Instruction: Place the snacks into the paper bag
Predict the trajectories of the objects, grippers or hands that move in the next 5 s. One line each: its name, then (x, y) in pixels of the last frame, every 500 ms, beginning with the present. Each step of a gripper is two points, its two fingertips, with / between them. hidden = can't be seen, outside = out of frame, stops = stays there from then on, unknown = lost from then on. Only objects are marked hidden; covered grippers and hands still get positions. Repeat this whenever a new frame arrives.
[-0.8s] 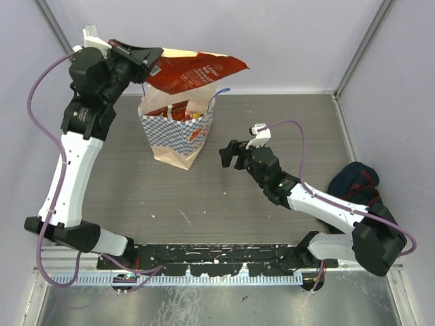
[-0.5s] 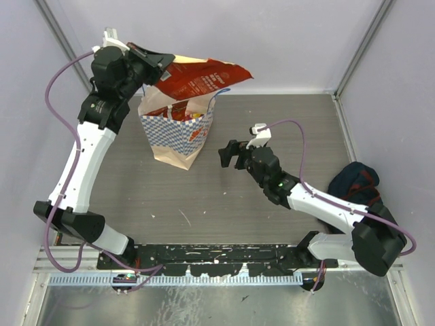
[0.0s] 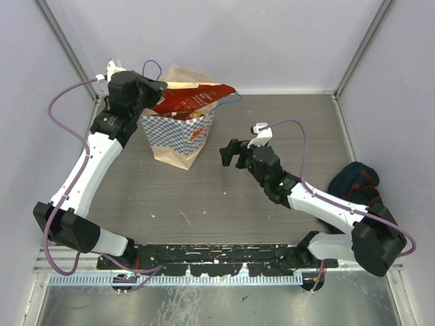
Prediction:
red snack pouch: (190, 98) (186, 109) (186, 109) (187, 109) (188, 108) (192, 105) (188, 97) (184, 89) (192, 104) (185, 106) (186, 107)
robot's left gripper: (164, 84)/(164, 83) (157, 92)/(169, 72) (165, 86)/(181, 71) (151, 106)/(180, 108) (167, 99)/(194, 109) (183, 99)/(184, 100) (166, 67)/(166, 67) (170, 80)/(171, 80) (176, 103)/(176, 103) (167, 109)/(167, 109) (174, 106)/(174, 106)

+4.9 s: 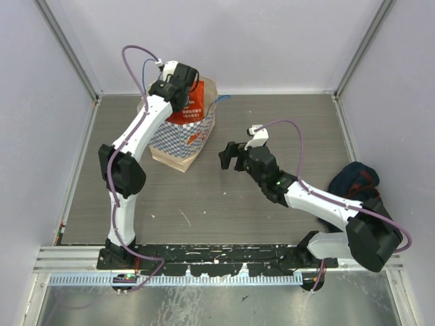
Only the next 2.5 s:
red snack pouch: (186, 106) (187, 112) (190, 114) (188, 110) stops
robot's left gripper: (172, 106)/(173, 106) (177, 116)/(178, 116) (161, 116)/(184, 113) (168, 103)/(194, 101) (157, 114)/(186, 112) (156, 134)/(185, 133)

